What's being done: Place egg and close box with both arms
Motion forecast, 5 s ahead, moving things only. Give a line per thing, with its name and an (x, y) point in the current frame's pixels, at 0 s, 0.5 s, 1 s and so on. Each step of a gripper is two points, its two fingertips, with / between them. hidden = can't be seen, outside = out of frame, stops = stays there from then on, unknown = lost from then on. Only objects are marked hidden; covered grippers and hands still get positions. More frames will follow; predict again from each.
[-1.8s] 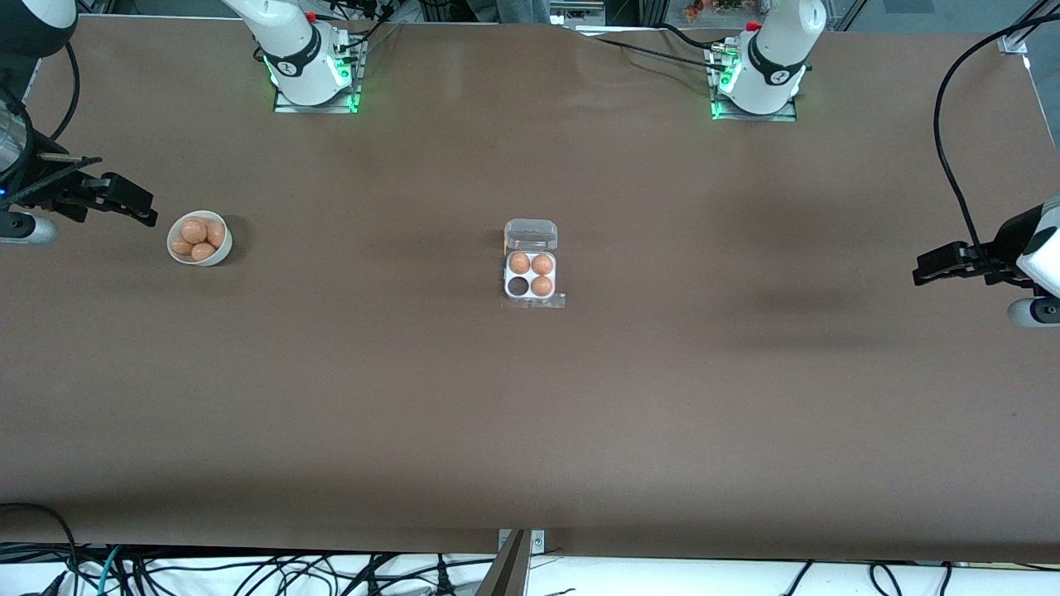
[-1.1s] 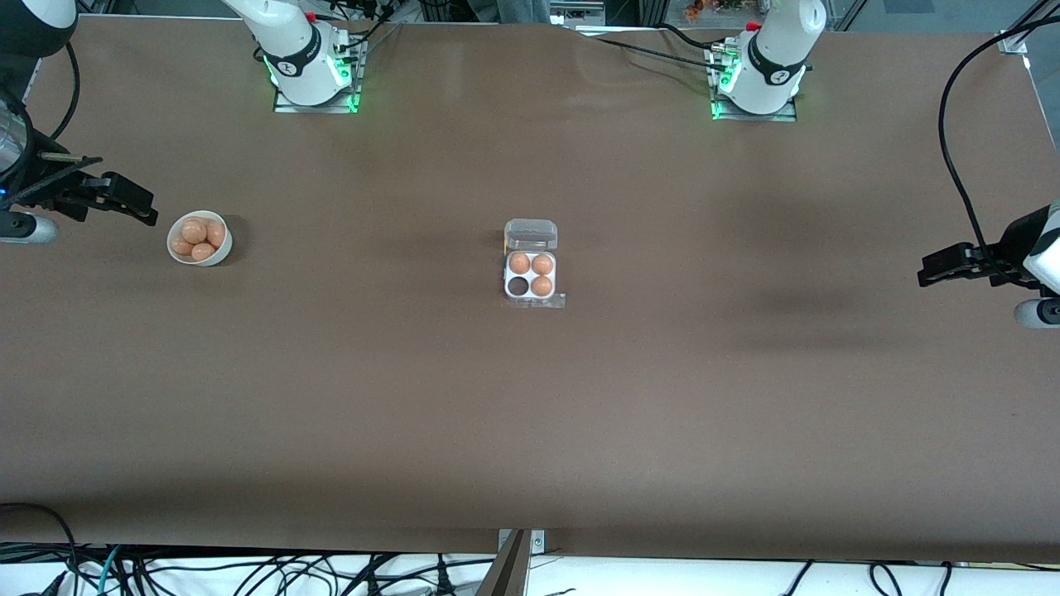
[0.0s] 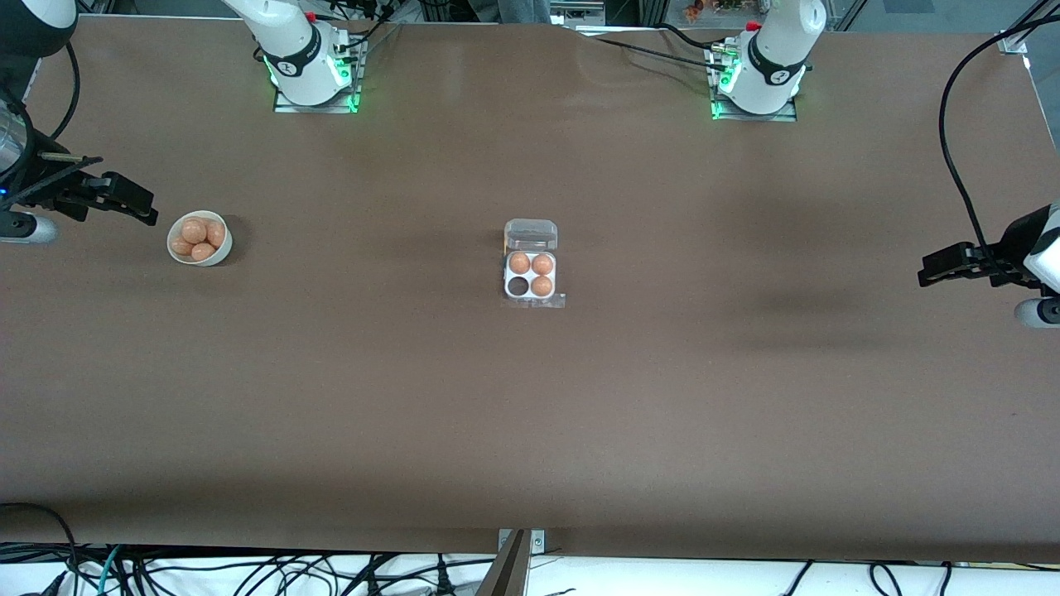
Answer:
robot's right gripper: (88, 215)/(152, 219) (88, 215)/(152, 219) (88, 215)/(152, 219) (92, 215)/(156, 219) (109, 219)/(174, 223) (148, 238)/(206, 243) (184, 235)/(236, 234) (177, 229)/(227, 227) (168, 226)/(217, 220) (173, 228)/(218, 222) (181, 229)/(209, 225)

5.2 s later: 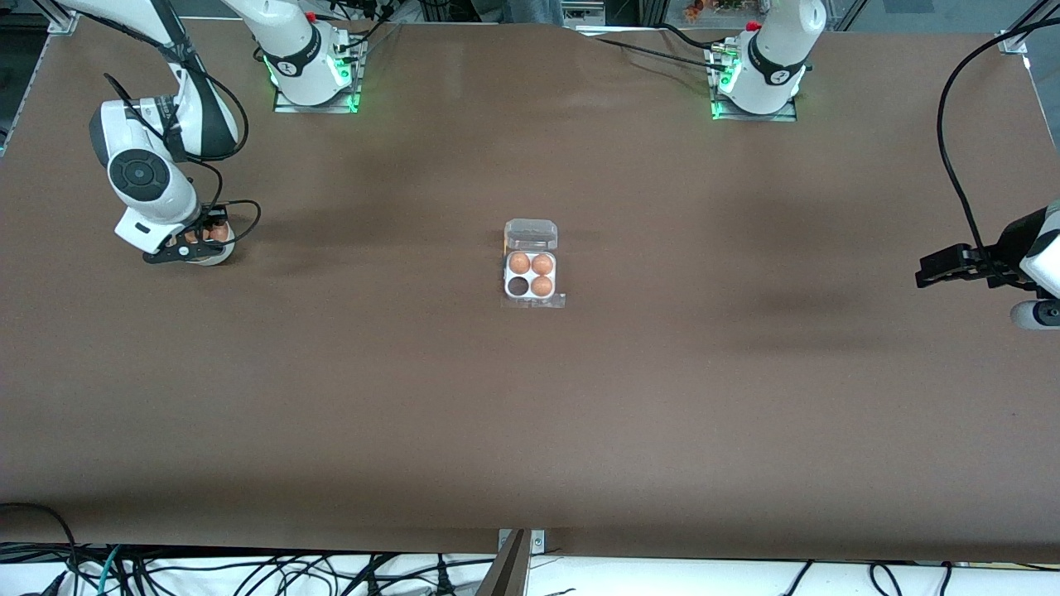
brown egg: (190, 235) (187, 237) (185, 238) (179, 242) (179, 250) hidden hidden hidden (495, 280) (502, 281) (512, 283)
robot's right gripper: (181, 230)/(207, 226) (179, 232)/(203, 229) (176, 232)/(200, 229) (169, 233)/(194, 230) (178, 241)/(204, 239) (237, 258)/(263, 256) (331, 265)/(356, 266) (415, 261)/(439, 265) (467, 260)/(489, 266) (496, 272)/(517, 277) (506, 270)/(527, 275)

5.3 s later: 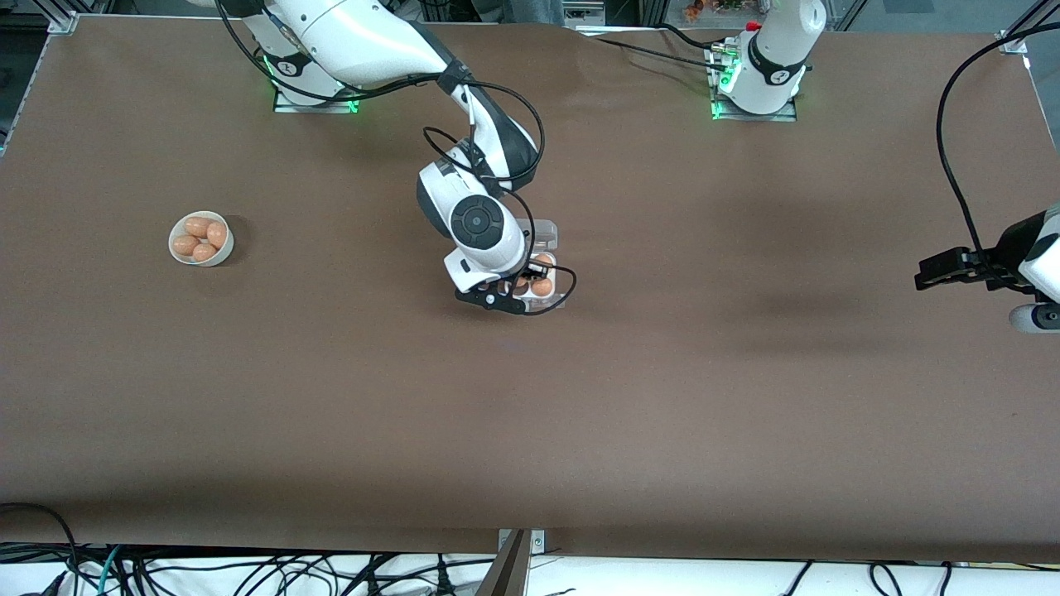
robot's left gripper: (920, 283)/(986, 282) (920, 283)/(986, 283) (920, 283)/(986, 283) (893, 282)/(957, 284) (771, 260)/(833, 260) (653, 217)/(710, 214) (611, 200)/(631, 199) (571, 181)/(574, 181) (556, 182)/(557, 182) (544, 194)/(545, 194) (543, 209)/(544, 209)
robot's right gripper: (506, 270)/(527, 275) (507, 275)/(529, 280) (499, 277)/(541, 288) (454, 296)/(498, 311) (370, 306)/(417, 320) (243, 308)/(297, 316) (122, 244)/(183, 253) (68, 192)/(133, 202) (71, 199)/(137, 205) (81, 212)/(146, 218) (81, 212)/(146, 218)

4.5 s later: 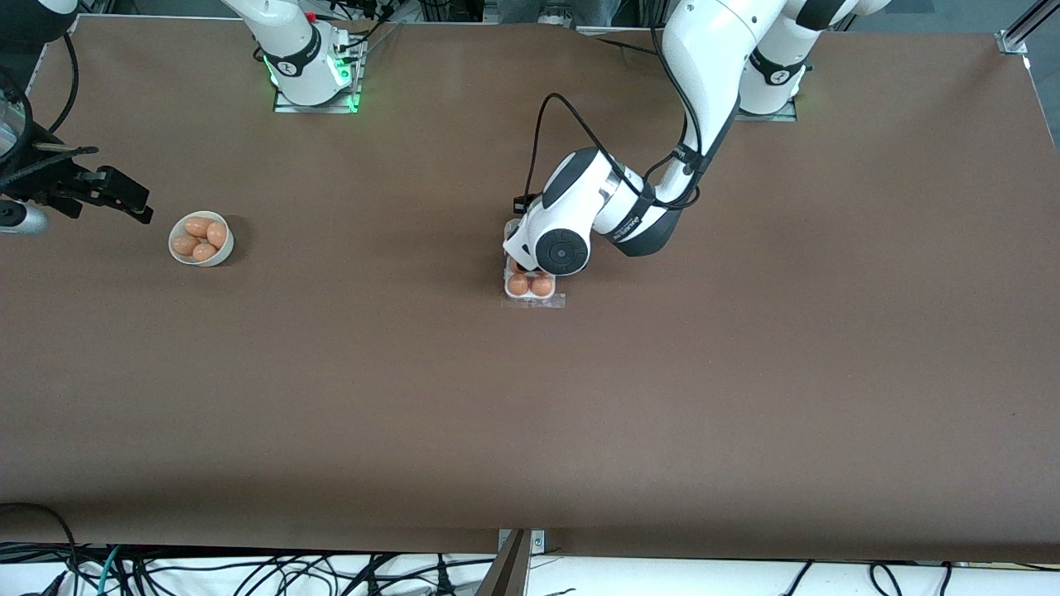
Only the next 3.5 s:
clear plastic egg box lid: (530, 233) (530, 237) (530, 263) (530, 272) stops
robot's left gripper: (545, 194)/(545, 194) (543, 209)/(544, 209) (558, 241)/(558, 241) (591, 289)/(609, 285) (723, 337)/(781, 318) (832, 350)/(893, 334) (880, 323)/(941, 311) (869, 282)/(929, 277)

